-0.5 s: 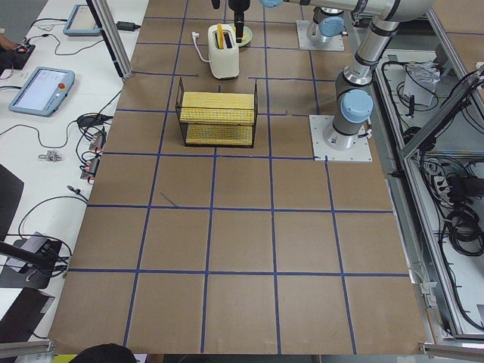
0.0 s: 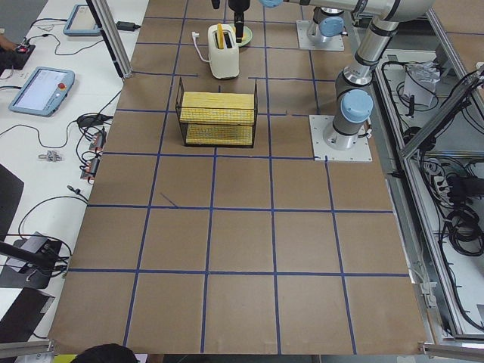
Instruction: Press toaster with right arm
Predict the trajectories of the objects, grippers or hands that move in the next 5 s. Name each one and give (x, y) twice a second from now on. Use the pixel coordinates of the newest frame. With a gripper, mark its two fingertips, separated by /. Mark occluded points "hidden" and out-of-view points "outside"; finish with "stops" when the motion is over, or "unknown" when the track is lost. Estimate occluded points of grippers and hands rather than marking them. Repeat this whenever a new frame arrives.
left gripper: (215, 9)/(217, 9) (215, 9)/(217, 9) (215, 9)/(217, 9) (215, 9)/(217, 9) (215, 9)/(217, 9) (215, 10)/(217, 10) (215, 10)/(217, 10) (215, 10)/(217, 10) (215, 10)/(217, 10) (215, 13)/(217, 13) (215, 19)/(217, 19)

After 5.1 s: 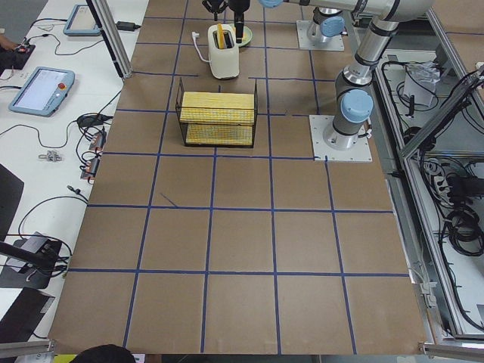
left gripper: (215, 20)/(217, 20) (215, 26)/(217, 26) (215, 31)/(217, 31) (215, 33)/(217, 33) (215, 35)/(218, 35) (215, 30)/(218, 30) (215, 16)/(217, 16) (215, 10)/(217, 10) stops

